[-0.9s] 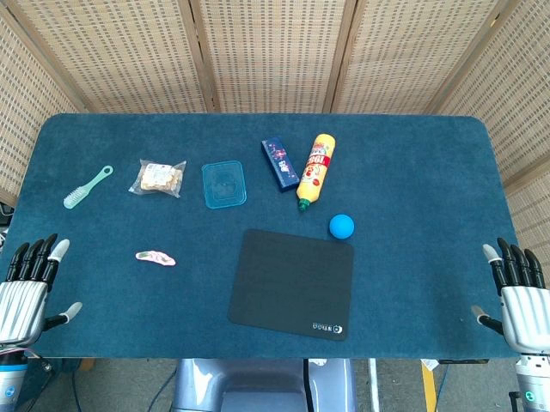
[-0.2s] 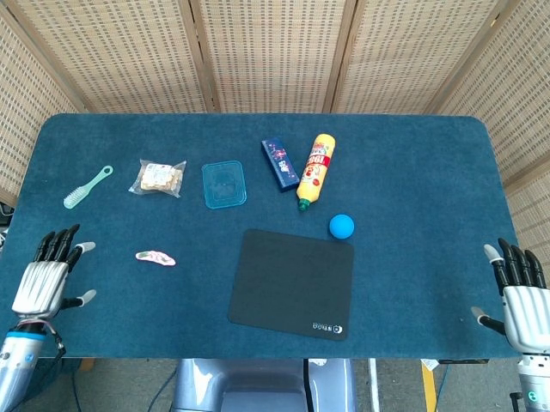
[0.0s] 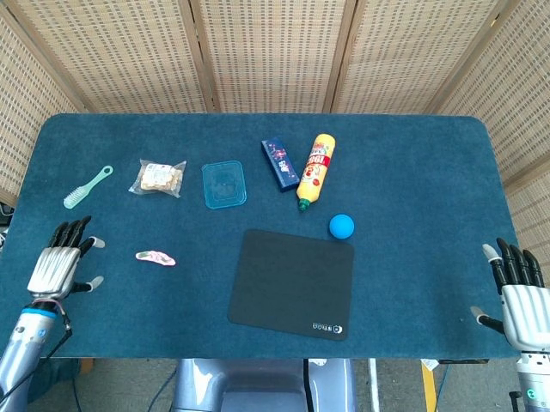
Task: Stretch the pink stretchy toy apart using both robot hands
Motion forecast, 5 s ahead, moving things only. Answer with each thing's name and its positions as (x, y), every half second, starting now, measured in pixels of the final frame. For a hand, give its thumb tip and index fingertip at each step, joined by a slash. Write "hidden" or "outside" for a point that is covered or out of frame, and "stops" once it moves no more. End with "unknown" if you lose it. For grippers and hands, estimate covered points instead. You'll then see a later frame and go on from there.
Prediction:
pink stretchy toy: (156, 257) (156, 257) (156, 257) (156, 257) (157, 257) (157, 256) (157, 255) (158, 253) (168, 250) (212, 247) (266, 258)
left robot hand: (101, 279)/(103, 245) (128, 266)/(131, 245) (137, 267)/(139, 249) (141, 263)/(143, 251) (144, 262)/(145, 252) (145, 260)/(147, 251) (146, 258)/(146, 250) (148, 257)/(147, 249) (157, 255)/(156, 246) (205, 254)/(204, 245) (257, 263)/(257, 254)
right robot hand: (473, 308)/(484, 245) (473, 307)/(486, 245) (473, 306)/(486, 244) (474, 306)/(488, 244) (475, 307)/(489, 244) (475, 307)/(489, 244) (475, 307)/(488, 244) (474, 307)/(488, 244) (467, 306)/(477, 243) (434, 287)/(429, 232) (381, 266)/(368, 225)

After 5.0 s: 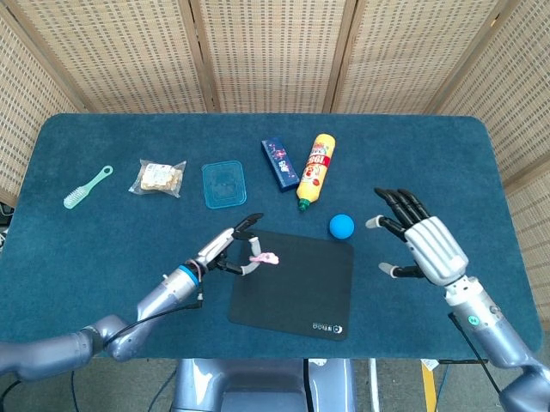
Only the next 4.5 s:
pink stretchy toy: (266, 258) (299, 258) (304, 264) (308, 268) (308, 266) (309, 265) (309, 264) (302, 256) (287, 242) (266, 221)
left robot hand: (257, 263)/(257, 254) (292, 264)/(290, 255) (297, 269)/(296, 260) (301, 273)/(299, 264) (301, 273)/(299, 264) (300, 272)/(298, 264) (297, 270)/(295, 262) (283, 262)/(281, 254) (245, 244)/(243, 236) (187, 221)/(184, 213)
right robot hand: (381, 266)/(368, 225) (339, 272)/(324, 239) (322, 276)/(308, 251) (316, 273)/(308, 253) (314, 270)/(309, 260) (315, 269)/(312, 261) (317, 268)/(314, 260) (322, 262)/(319, 255) (337, 253)/(334, 245) (359, 240)/(357, 233)

